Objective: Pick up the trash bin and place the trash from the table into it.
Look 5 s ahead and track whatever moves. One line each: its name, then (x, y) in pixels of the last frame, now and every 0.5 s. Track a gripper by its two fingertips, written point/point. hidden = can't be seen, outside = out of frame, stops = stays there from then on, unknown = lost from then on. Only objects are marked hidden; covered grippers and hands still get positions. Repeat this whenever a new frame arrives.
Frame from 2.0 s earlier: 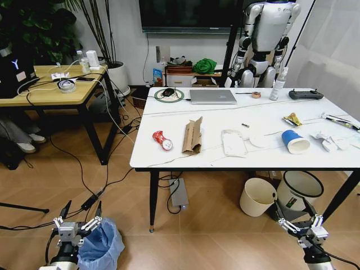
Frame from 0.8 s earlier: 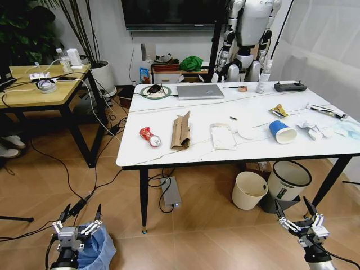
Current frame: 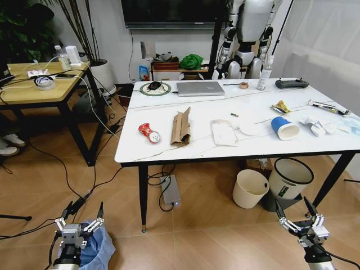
trash bin with blue liner: (88, 248) (85, 246) (83, 245) (82, 243) (82, 242) (80, 241) (79, 240) (77, 239) (75, 238) (73, 237) (71, 236)
folded brown cardboard piece: (181, 128) (181, 124) (181, 120) (182, 116) (184, 113) (184, 109) (185, 104) (185, 99) (185, 94) (185, 89) (186, 84)
crushed red soda can: (149, 133) (148, 129) (148, 125) (148, 121) (150, 118) (149, 113) (149, 108) (148, 103) (147, 98) (147, 93) (146, 87)
robot's left gripper: (74, 204)/(101, 204) (73, 206)/(100, 206) (73, 211)/(100, 211) (72, 212)/(100, 212) (72, 212)/(99, 212) (71, 212)/(99, 212) (69, 214)/(97, 213) (65, 218)/(93, 216) (66, 219)/(94, 217) (67, 221)/(95, 219) (69, 218)/(97, 216)

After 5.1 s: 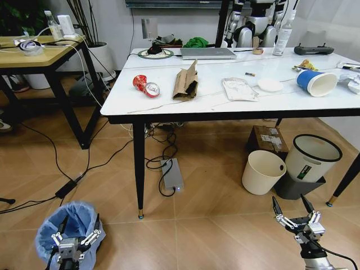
trash bin with blue liner: (70, 236) (68, 235) (67, 235) (67, 235) (67, 235) (67, 235) (67, 236) (70, 234) (74, 229) (94, 234) (120, 232)
folded brown cardboard piece: (186, 83) (186, 77) (186, 74) stops
crushed red soda can: (146, 86) (145, 81) (145, 77) stops
robot's left gripper: (70, 217)/(98, 215) (69, 214)/(97, 213) (51, 209)/(80, 207) (16, 225)/(49, 218) (19, 237)/(46, 227) (28, 247)/(52, 236) (34, 239)/(53, 230) (45, 239)/(51, 236) (49, 237)/(50, 237) (58, 236)/(58, 236) (97, 220)/(97, 220)
robot's right gripper: (300, 196)/(276, 199) (296, 197)/(273, 198) (291, 196)/(267, 195) (283, 197)/(260, 196) (280, 205)/(258, 203) (282, 205)/(259, 204) (283, 203)/(259, 202) (284, 202)/(261, 201) (284, 202)/(261, 201) (283, 201)/(260, 200) (282, 203)/(259, 204)

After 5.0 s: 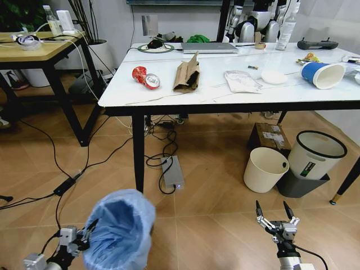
trash bin with blue liner: (119, 232) (142, 226) (170, 230) (166, 230) (161, 231) (159, 232) (157, 232) (153, 233) (153, 230) stops
folded brown cardboard piece: (186, 74) (186, 74) (186, 74) (186, 78) (186, 84) (186, 90) (186, 95) (186, 100) (185, 105) (185, 109) (185, 113)
crushed red soda can: (145, 77) (145, 77) (145, 78) (146, 81) (147, 87) (148, 93) (148, 99) (149, 104) (150, 110) (150, 114) (151, 118)
robot's left gripper: (95, 221)/(95, 221) (117, 211)/(117, 211) (145, 220)/(145, 220) (137, 221)/(138, 221) (132, 223)/(132, 223) (132, 223)/(132, 223) (127, 222)/(128, 222) (127, 220)/(127, 220) (127, 216)/(127, 216) stops
robot's right gripper: (283, 203)/(259, 203) (286, 205)/(261, 206) (289, 207)/(264, 208) (289, 207)/(264, 207) (289, 207)/(264, 207) (290, 207)/(265, 206) (289, 206)/(264, 206) (291, 209)/(266, 208) (290, 207)/(265, 206) stops

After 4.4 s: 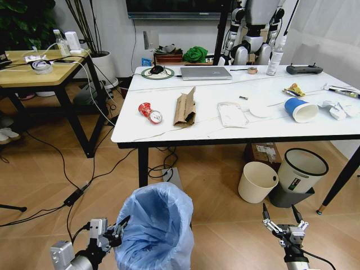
trash bin with blue liner: (155, 230) (155, 230) (156, 231) (156, 231) (156, 231) (156, 231) (157, 232) (157, 233) (156, 235) (153, 235) (141, 233)
folded brown cardboard piece: (185, 109) (185, 113) (185, 117) (184, 121) (184, 125) (184, 129) (184, 133) (184, 136) (183, 139) stops
crushed red soda can: (150, 114) (151, 118) (151, 122) (152, 126) (152, 130) (153, 134) (153, 138) (154, 141) (154, 144) stops
robot's left gripper: (128, 218)/(128, 218) (129, 218)/(129, 218) (130, 217)/(130, 217) (130, 218)/(130, 218) (130, 219)/(130, 219) (130, 219)/(130, 219) (130, 219)/(130, 219) (131, 221)/(131, 221) (131, 222)/(131, 222) (130, 220)/(130, 220) (113, 218)/(113, 218)
robot's right gripper: (291, 207)/(266, 206) (288, 206)/(263, 206) (287, 205)/(262, 205) (287, 205)/(263, 206) (290, 204)/(264, 205) (291, 204)/(265, 205) (289, 205)/(264, 205) (288, 206)/(263, 207) (289, 206)/(264, 207) (289, 206)/(264, 207) (295, 158)/(271, 159)

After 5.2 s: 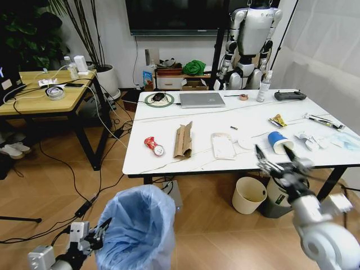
trash bin with blue liner: (136, 232) (136, 233) (136, 235) (135, 235) (134, 235) (135, 233) (142, 228) (150, 226) (151, 227) (147, 228) (146, 229)
folded brown cardboard piece: (183, 141) (183, 141) (183, 141) (183, 141) (183, 140) (184, 139) (196, 123) (189, 117) (164, 134) (138, 158) (122, 176)
robot's left gripper: (108, 221)/(108, 221) (109, 228)/(109, 228) (108, 228)/(108, 228) (106, 227)/(106, 227) (106, 227)/(106, 227) (107, 225)/(107, 225) (114, 218)/(114, 218) (121, 216)/(121, 216) (125, 224)/(126, 224) (122, 220)/(122, 220) (118, 224)/(118, 224)
robot's right gripper: (275, 145)/(253, 145) (226, 138)/(209, 136) (202, 143)/(186, 139) (196, 151)/(180, 145) (192, 151)/(183, 147) (189, 149)/(188, 148) (208, 136)/(208, 136) (203, 132)/(202, 132) (190, 162)/(190, 162) (165, 169)/(165, 169) (147, 193)/(147, 194)

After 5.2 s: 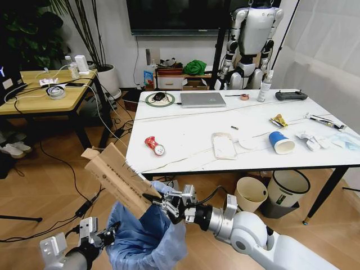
trash bin with blue liner: (146, 228) (145, 228) (135, 228) (131, 228) (130, 228) (130, 227) (130, 227) (130, 226) (129, 226) (128, 225) (132, 224)
folded brown cardboard piece: (122, 180) (114, 190) (107, 193) (107, 194) (112, 199) (121, 208) (129, 216) (132, 220) (130, 219) (129, 218) (134, 216)
crushed red soda can: (155, 146) (155, 146) (155, 146) (155, 146) (155, 146) (155, 146) (155, 146) (155, 145) (154, 144) (154, 143) (143, 128)
robot's left gripper: (119, 223)/(119, 223) (117, 223)/(117, 223) (107, 224)/(107, 224) (101, 223)/(101, 223) (101, 222)/(101, 222) (102, 221)/(102, 221) (104, 221)/(104, 221) (100, 221)/(100, 221) (99, 220)/(99, 220) (100, 220)/(100, 220) (104, 218)/(105, 217)
robot's right gripper: (146, 197)/(146, 197) (141, 203)/(141, 203) (134, 206)/(134, 206) (129, 208)/(129, 209) (138, 201)/(132, 211) (151, 176)/(138, 196) (190, 135)/(174, 142) (170, 140)/(154, 146) (168, 147)/(155, 151) (163, 147)/(156, 149) (155, 134)/(148, 137)

